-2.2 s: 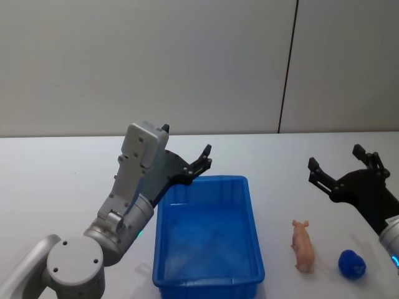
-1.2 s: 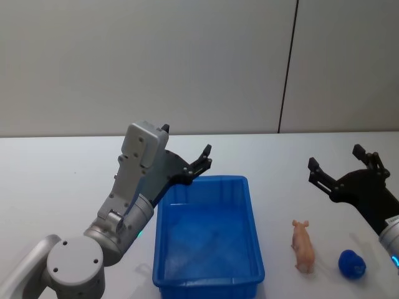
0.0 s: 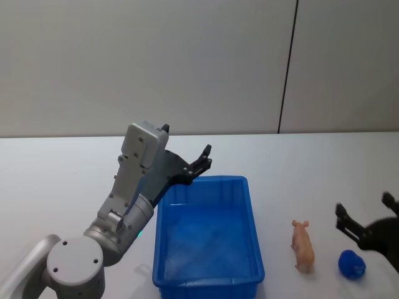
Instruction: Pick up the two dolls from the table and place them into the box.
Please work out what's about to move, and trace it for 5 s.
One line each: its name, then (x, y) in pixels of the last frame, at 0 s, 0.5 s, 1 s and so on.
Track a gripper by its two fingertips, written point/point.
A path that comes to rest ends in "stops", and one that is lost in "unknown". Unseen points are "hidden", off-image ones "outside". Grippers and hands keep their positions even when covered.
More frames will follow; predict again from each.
blue rubber duck toy: (352, 265) (352, 265) (352, 265) (352, 265) (349, 266) (346, 268) (342, 244) (336, 214) (323, 192) (277, 200) (231, 209)
robot's right gripper: (339, 210)/(383, 199) (363, 251)/outside (355, 258)/(395, 244) (338, 273)/(375, 257) (336, 280)/(365, 268) (340, 281)/(359, 273) (346, 269)/(362, 262) (345, 226)/(357, 220) (317, 196)/(325, 191) (275, 197)/(280, 193) (226, 218)/(230, 214)

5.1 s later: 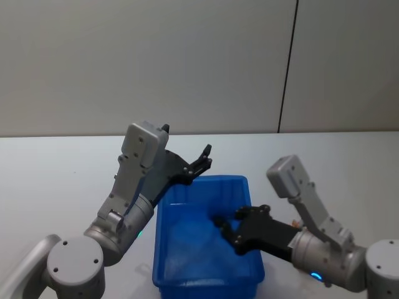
blue rubber duck toy: (222, 211) (232, 262) (229, 254) (230, 255) stops
pink toy pig: (303, 247) hidden (303, 247) (303, 247) (303, 247) (303, 247) (303, 247) (303, 247) (302, 246) (299, 243) (296, 234)
robot's right gripper: (218, 222)/(224, 215) (194, 237)/(212, 217) (209, 229)/(236, 201) (253, 225)/(285, 202) (295, 245)/(330, 229) (300, 251)/(336, 235) (300, 259)/(336, 245) (286, 259)/(321, 245) (278, 259)/(312, 245) (283, 256)/(304, 249) (286, 251)/(297, 246)

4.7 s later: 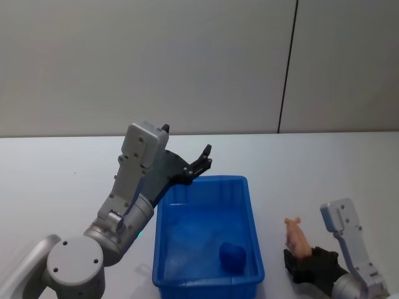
pink toy pig: (298, 241) (295, 229) (274, 203) (247, 201) (211, 235) (202, 224) stops
robot's left gripper: (167, 126)/(207, 146) (167, 126)/(207, 146) (167, 126)/(207, 146) (167, 126)/(207, 146) (167, 126)/(207, 146) (167, 126)/(207, 146) (167, 126)/(207, 146) (168, 126)/(207, 147) (150, 133)/(188, 155) (116, 164)/(153, 184) (96, 196)/(133, 215)
robot's right gripper: (286, 255)/(301, 250) (285, 243)/(297, 238) (271, 212)/(282, 205) (240, 208)/(251, 199) (219, 228)/(235, 212) (210, 239)/(236, 210) (230, 211)/(259, 184) (267, 193)/(301, 176) (303, 189)/(339, 179) (314, 188)/(351, 182) (318, 188)/(354, 183)

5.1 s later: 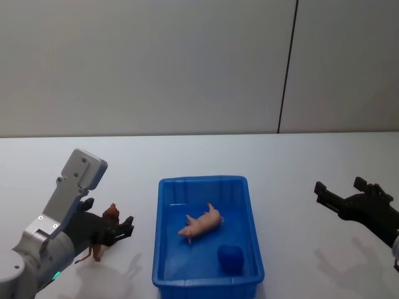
brown toy lion: (105, 231) (105, 231) (105, 231) (105, 231) (103, 230) (101, 226) (111, 202) (138, 184) (173, 179) (200, 225) (214, 253)
robot's left gripper: (92, 200)/(129, 218) (73, 211)/(110, 226) (75, 217)/(110, 231) (82, 222)/(115, 236) (89, 226)/(112, 235) (95, 229)/(107, 234) (102, 208)/(114, 214) (134, 169)/(145, 176) (171, 174)/(182, 182) (182, 188)/(196, 198) (178, 185)/(204, 203)

